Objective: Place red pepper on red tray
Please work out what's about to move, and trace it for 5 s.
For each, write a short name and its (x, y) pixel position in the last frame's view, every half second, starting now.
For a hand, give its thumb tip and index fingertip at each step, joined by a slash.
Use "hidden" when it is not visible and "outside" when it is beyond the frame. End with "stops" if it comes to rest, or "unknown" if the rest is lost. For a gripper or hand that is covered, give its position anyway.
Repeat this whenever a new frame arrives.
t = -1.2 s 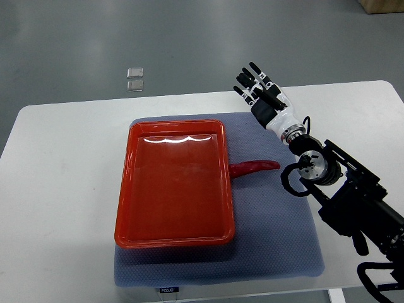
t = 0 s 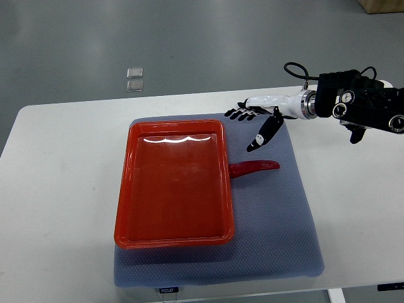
red pepper: (253, 168) (253, 168) (253, 168) (253, 168) (253, 168) (258, 162) (254, 149) (208, 135) (169, 165) (180, 171) (182, 174)
white and black robot hand: (248, 150)/(225, 115) (243, 169)/(222, 133) (249, 178)/(229, 142) (251, 183)/(230, 148) (250, 184)/(231, 155) (254, 176)/(238, 154) (250, 159)/(237, 144) (206, 144)/(191, 129) (165, 174)/(152, 161) (175, 179)/(161, 165) (167, 168)/(151, 147)

